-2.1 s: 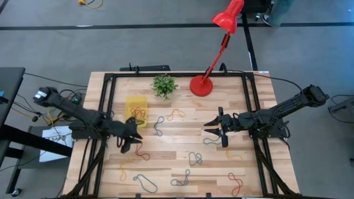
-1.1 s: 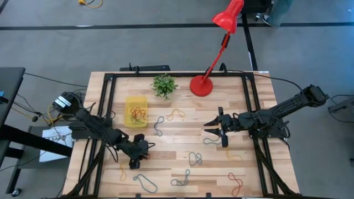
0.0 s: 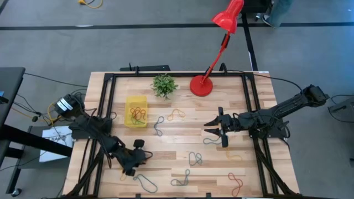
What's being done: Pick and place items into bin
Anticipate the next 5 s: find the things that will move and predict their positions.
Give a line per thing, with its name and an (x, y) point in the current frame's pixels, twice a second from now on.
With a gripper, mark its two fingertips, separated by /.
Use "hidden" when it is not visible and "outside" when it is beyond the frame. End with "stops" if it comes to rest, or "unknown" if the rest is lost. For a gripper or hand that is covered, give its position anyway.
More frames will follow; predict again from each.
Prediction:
robot's left gripper: (145, 158)/(144, 162) (146, 159)/(146, 159) (146, 143)/(146, 143) (134, 108)/(134, 108) (134, 111)/(134, 111) (134, 109)/(136, 111) (148, 111)/(149, 114) (154, 114)/(156, 117) (150, 118)/(151, 121) stops
robot's right gripper: (204, 130)/(204, 126) (204, 130)/(204, 126) (204, 130)/(204, 126) (203, 131)/(203, 127) (203, 131)/(203, 127) (203, 131)/(203, 127) (203, 131)/(203, 127) (203, 131)/(203, 127) (215, 132)/(216, 130) (215, 136)/(216, 134) (216, 131)/(217, 129)

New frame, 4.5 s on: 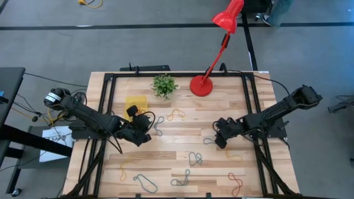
yellow rubber band: hidden hidden (218, 124) (218, 124) (218, 124) (217, 124) (208, 125) (193, 122) (180, 121) (172, 123) (169, 123)
robot's left gripper: (150, 118)/(151, 121) (150, 118)/(151, 121) (150, 118)/(151, 121) (147, 117)/(149, 120) (152, 118)/(153, 121) (152, 118)/(153, 121) (152, 118)/(153, 121) (152, 115)/(153, 118) (165, 118)/(166, 121) stops
robot's right gripper: (215, 136)/(216, 134) (216, 131)/(217, 129) (221, 125)/(222, 123) (221, 123)/(222, 121) (221, 123)/(222, 121) (219, 123)/(219, 122) (208, 123)/(208, 123) (191, 118)/(191, 118) (181, 117)/(181, 117) (169, 122)/(169, 122) (169, 123)/(169, 123)

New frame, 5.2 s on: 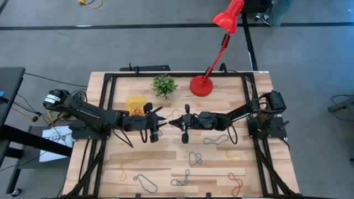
yellow rubber band: (169, 123) (170, 124) (168, 125) (157, 129) hidden hidden hidden hidden hidden hidden hidden
robot's left gripper: (166, 119)/(167, 122) (167, 120)/(167, 121) (166, 121)/(166, 121) (146, 104)/(146, 104) (135, 103)/(135, 103) (131, 99)/(133, 100) (132, 98)/(134, 100) (143, 101)/(145, 103) (149, 104)/(151, 107) stops
robot's right gripper: (169, 123)/(169, 123) (169, 123)/(169, 123) (169, 124)/(170, 123) (170, 126)/(171, 123) (170, 126)/(171, 123) (170, 126)/(171, 123) (170, 126)/(171, 123) (173, 124)/(173, 121) (183, 114)/(184, 111) stops

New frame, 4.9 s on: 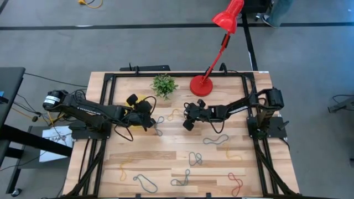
yellow rubber band: (176, 114) (175, 114) (175, 114) (174, 114) (174, 113) (174, 113) (174, 113) (174, 113) (173, 113) (172, 113) (167, 118)
robot's right gripper: (184, 114)/(186, 112) (182, 115)/(184, 113) (179, 115)/(180, 112) (176, 115)/(178, 112) (175, 116)/(175, 116) (170, 121)/(170, 121) (178, 118)/(179, 115) (174, 110)/(176, 105) (172, 110)/(173, 107) (170, 111)/(172, 108) (166, 117)/(166, 117)

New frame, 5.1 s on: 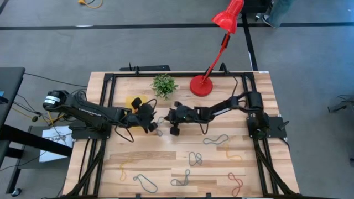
yellow rubber band: (165, 119) (161, 122) (159, 124) (158, 125) (158, 125) (155, 124) (146, 119) hidden hidden hidden hidden
robot's left gripper: (155, 109)/(156, 112) (163, 120)/(163, 123) (161, 120)/(162, 123) (157, 118)/(158, 121) (158, 118)/(158, 120) (155, 115)/(155, 115) (136, 101)/(136, 101) (134, 99)/(134, 99) (132, 99)/(135, 101) (143, 106)/(145, 109) (139, 135)/(139, 138)

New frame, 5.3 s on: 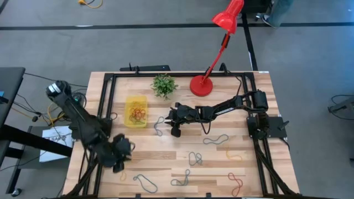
yellow rubber band: (125, 170) hidden hidden hidden hidden hidden (137, 114) hidden hidden hidden hidden
robot's left gripper: (131, 156)/(131, 160) (129, 161)/(129, 164) (129, 160)/(129, 161) (130, 119)/(130, 119) (126, 98)/(126, 98) (132, 95)/(132, 95) (139, 96)/(140, 97) (139, 96)/(142, 99) (143, 97)/(146, 101) (150, 112)/(152, 116) (152, 114)/(154, 118)
robot's right gripper: (165, 123)/(165, 120) (165, 122)/(165, 119) (164, 119)/(164, 116) (164, 122)/(164, 119) (164, 122)/(164, 119) (164, 122)/(164, 119) (164, 122)/(164, 119) (170, 124)/(171, 121) (197, 137)/(199, 134) (223, 156)/(226, 154) (228, 158)/(231, 156)

